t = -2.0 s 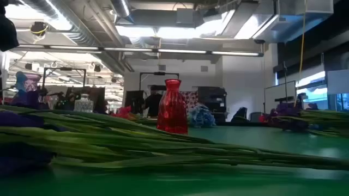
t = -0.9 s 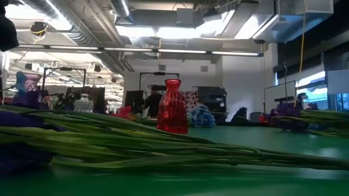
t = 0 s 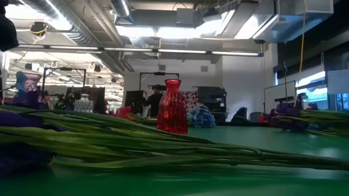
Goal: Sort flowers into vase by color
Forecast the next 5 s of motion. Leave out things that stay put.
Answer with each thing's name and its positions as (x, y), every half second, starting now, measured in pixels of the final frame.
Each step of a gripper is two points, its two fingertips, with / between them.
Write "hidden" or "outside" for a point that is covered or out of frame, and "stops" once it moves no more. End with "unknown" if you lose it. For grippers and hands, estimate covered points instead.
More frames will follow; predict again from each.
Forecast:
purple flower bunch: (311, 118) (311, 118) (311, 118) (311, 118) (311, 118) (311, 118) (290, 94) (256, 54) (222, 14) (201, 12) (180, 9)
robot's left gripper: outside outside outside outside outside outside outside (86, 6)/outside outside (115, 3)/outside outside
robot's right gripper: outside outside (290, 23)/(290, 23) (265, 29)/(265, 29) (253, 58)/(254, 58) (308, 94)/(323, 94) (321, 127)/(337, 125) (301, 105)/(302, 105) (223, 23)/(223, 23) outside outside

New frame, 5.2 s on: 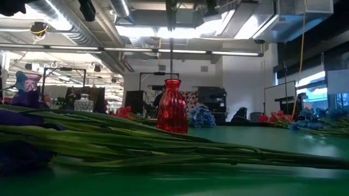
purple flower bunch: (172, 8) (164, 21) (157, 33) (154, 39) stops
purple flower bunch: (112, 143) (112, 143) (112, 143) (112, 143) (112, 143) (114, 143) (98, 120) hidden hidden (216, 5) (205, 7)
robot's left gripper: outside outside outside (111, 1)/outside outside outside outside outside outside (110, 4)/outside (113, 9)/outside
robot's right gripper: outside (164, 12)/(168, 17) outside/(190, 11) outside/(231, 7) outside/(192, 25) (128, 138)/(140, 128) (129, 159)/(133, 153) (164, 7)/(164, 7) outside outside outside

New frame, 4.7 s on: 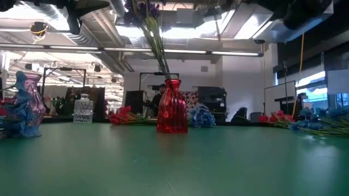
purple flower bunch: (216, 5) (197, 8) (178, 10) (173, 12) (169, 11) (166, 14) (165, 18) (167, 17) (168, 19) (166, 27) (168, 31)
robot's right gripper: outside outside (175, 5)/(176, 5) (169, 5)/(169, 5) (165, 3)/(166, 3) (161, 1)/(161, 1) (157, 9)/(158, 10) (157, 6)/(164, 12) (156, 7)/(165, 15) (163, 9)/(171, 19) outside/(176, 10)

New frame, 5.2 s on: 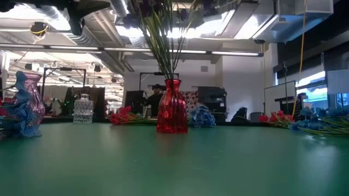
purple flower bunch: (169, 33) (169, 33) (169, 34) (170, 35) (178, 38) (187, 39) stops
robot's left gripper: (111, 7)/outside (109, 2)/outside outside outside outside (103, 2)/outside (102, 3)/outside (98, 6)/outside stops
robot's right gripper: outside outside (165, 33)/(172, 47) (161, 52)/(166, 60) (159, 45)/(166, 54) outside/(200, 17) outside outside outside outside (244, 112)/(247, 116)

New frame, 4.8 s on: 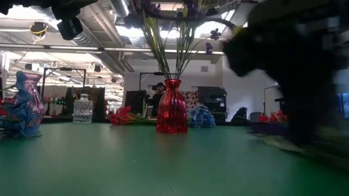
purple flower bunch: (308, 142) (279, 136) (289, 136) (293, 136) (280, 124) (237, 73) hidden hidden hidden hidden hidden
blue flower bunch: hidden (311, 121) (304, 122) (300, 122) stops
robot's left gripper: (97, 4)/outside (97, 5)/outside (100, 7)/outside (100, 7)/outside (100, 7)/outside (99, 6)/outside outside outside outside outside outside
robot's right gripper: (281, 147)/(289, 149) (272, 100)/(293, 103) (253, 135)/(308, 146) (265, 129)/(331, 136) (262, 150)/(300, 153) (208, 41)/(212, 45) outside outside outside outside outside

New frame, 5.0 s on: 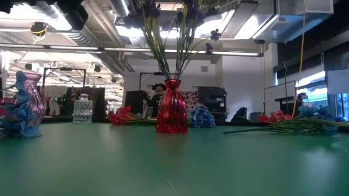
purple flower bunch: (154, 39) (154, 39) (157, 41) (156, 41) (159, 38) (164, 36) (171, 35) (179, 34) (185, 34) stops
purple flower bunch: (188, 39) (188, 39) (185, 44) (181, 43) (183, 42) (186, 41) (190, 39) (195, 38) stops
purple flower bunch: hidden (171, 8) (170, 15) (172, 19) (175, 19) (178, 19) (182, 21) (188, 24) (193, 26) stops
red ribbed glass vase: (172, 108) (172, 108) (175, 108) (174, 108) (178, 108) (182, 108) (189, 108) (196, 108) (202, 108) stops
robot's left gripper: outside outside outside outside outside outside outside outside (91, 3)/outside stops
robot's right gripper: outside outside outside outside (165, 2)/(166, 2) (167, 12)/(167, 13) (173, 8)/(173, 8) (184, 22)/(184, 22) (190, 39)/(191, 40) (186, 30)/(189, 33) (184, 27)/(190, 35)

